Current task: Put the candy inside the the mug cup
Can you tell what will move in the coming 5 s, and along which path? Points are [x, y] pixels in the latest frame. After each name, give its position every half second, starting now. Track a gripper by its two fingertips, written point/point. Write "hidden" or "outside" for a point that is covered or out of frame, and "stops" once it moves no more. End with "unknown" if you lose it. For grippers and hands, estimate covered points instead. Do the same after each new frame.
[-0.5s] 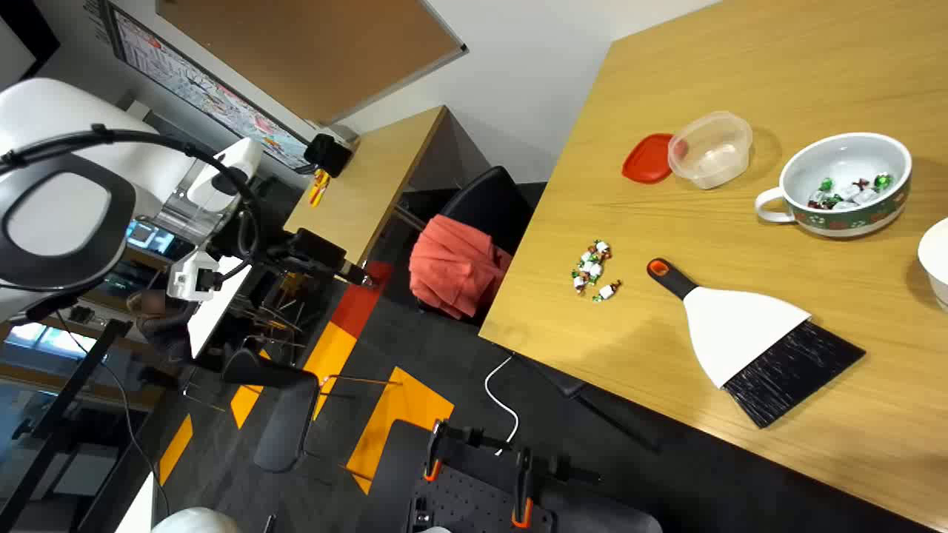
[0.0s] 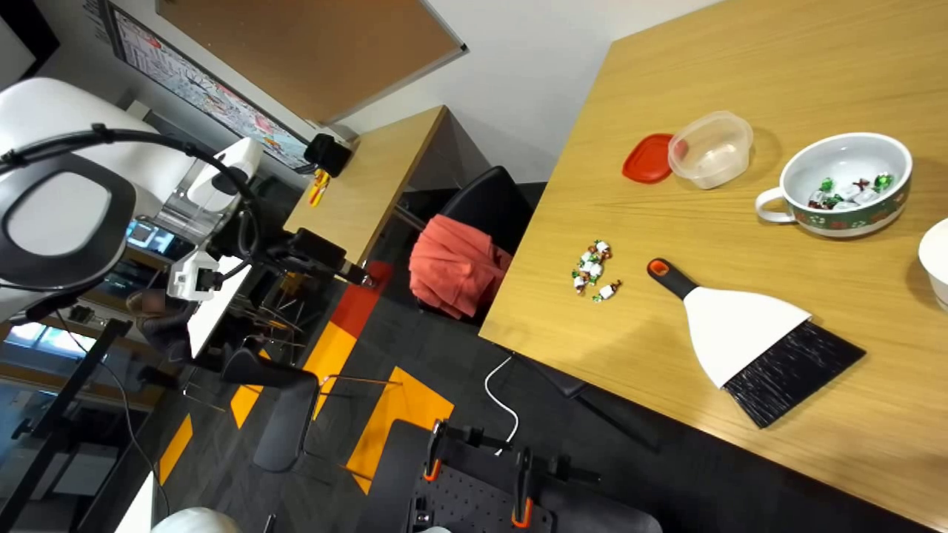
gripper: [362, 276]/[333, 277] [374, 252]/[345, 253] [448, 229]/[416, 227] [503, 239]/[471, 231] [511, 250]/[479, 239] [549, 289]/[519, 263] [585, 301]/[559, 269] [610, 308]/[587, 274] [617, 313]/[596, 280] [621, 309]/[601, 279] [615, 301]/[603, 285]

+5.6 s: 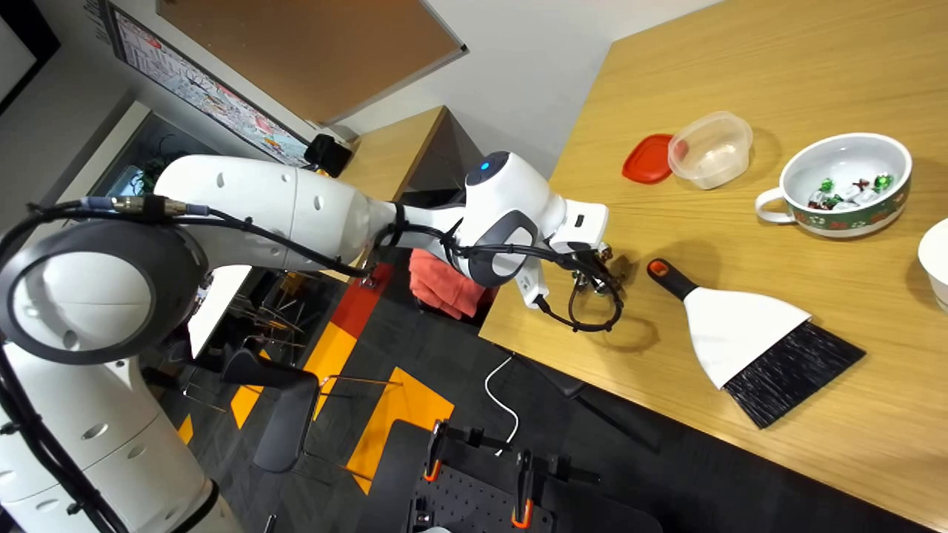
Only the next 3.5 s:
white wrapped candy: [609, 286] [663, 238] [717, 190] [742, 180] [820, 167] [855, 165] [847, 191] [847, 191]
gripper: [616, 289]/[610, 281] [663, 240]/[656, 230] [722, 197]/[715, 185] [738, 193]/[732, 180] [824, 180]/[819, 164] [853, 172]/[844, 145] [847, 177]/[828, 120] [847, 176]/[825, 115]

